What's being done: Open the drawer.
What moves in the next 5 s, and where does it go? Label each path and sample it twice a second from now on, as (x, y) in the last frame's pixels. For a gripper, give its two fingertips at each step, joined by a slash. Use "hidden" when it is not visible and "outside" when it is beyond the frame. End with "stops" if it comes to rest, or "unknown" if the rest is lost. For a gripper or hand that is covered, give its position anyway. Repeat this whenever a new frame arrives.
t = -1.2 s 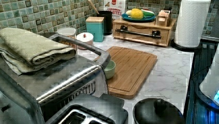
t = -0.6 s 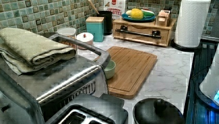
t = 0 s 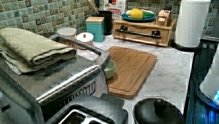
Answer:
robot gripper: (106, 6)/(114, 4) (109, 12)/(118, 9) (119, 14)/(128, 10) (124, 20)/(133, 15) (125, 27)/(132, 21) (126, 33)/(133, 27) (127, 35)/(133, 29) (126, 37)/(133, 30) (126, 37)/(133, 31) stops

